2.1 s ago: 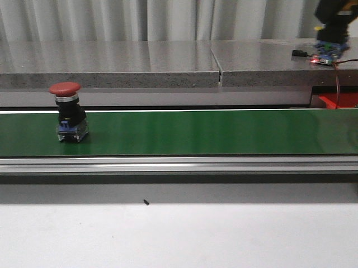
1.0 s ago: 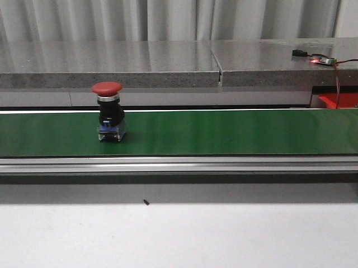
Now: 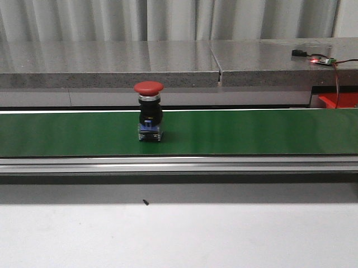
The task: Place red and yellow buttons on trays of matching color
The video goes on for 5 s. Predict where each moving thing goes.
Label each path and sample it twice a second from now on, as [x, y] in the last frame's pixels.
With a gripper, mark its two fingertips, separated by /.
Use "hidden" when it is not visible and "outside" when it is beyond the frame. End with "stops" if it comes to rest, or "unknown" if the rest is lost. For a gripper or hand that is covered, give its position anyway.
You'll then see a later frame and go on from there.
red push button: [150, 111] [170, 111] [190, 111] [209, 111] [230, 110] [249, 110] [260, 110] hidden hidden hidden hidden
robot's right gripper: outside outside outside [357, 31]/outside [292, 48]/[323, 46] [262, 93]/[291, 88] [258, 103]/[274, 100] [265, 63]/[281, 60] outside outside outside

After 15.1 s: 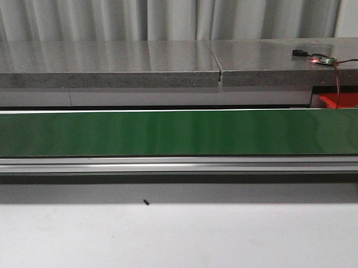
red push button: hidden hidden [1, 126] [6, 116] [22, 115] [40, 115] [58, 114] [76, 114] [95, 114] [115, 114] [134, 113]

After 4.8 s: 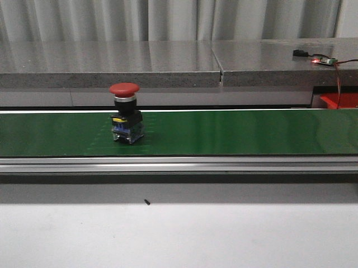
red push button: [126, 113] [146, 113] [164, 113] [180, 113] [199, 112] [220, 98] [283, 66] [356, 50] hidden hidden hidden
yellow push button: hidden hidden [0, 120] [5, 113] [20, 112] [36, 112] [54, 111] [74, 111] [92, 111] [111, 111] [129, 111]
robot's right gripper: outside outside outside [245, 29]/[275, 30] [209, 94]/[234, 90] [208, 101]/[223, 97] [284, 36]/[301, 36] outside outside outside outside

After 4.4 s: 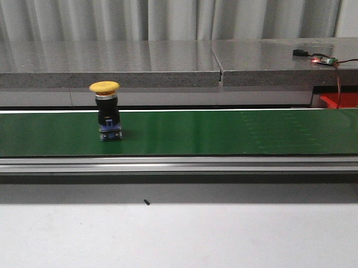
yellow push button: [107, 111] [125, 111] [143, 111] [161, 111] [180, 110] [200, 110] [217, 109] [230, 108] [280, 73] hidden hidden
robot's right gripper: outside outside outside outside outside [304, 27]/[337, 28] [248, 98]/[275, 90] [231, 98]/[249, 95] [263, 68]/[282, 66] outside outside

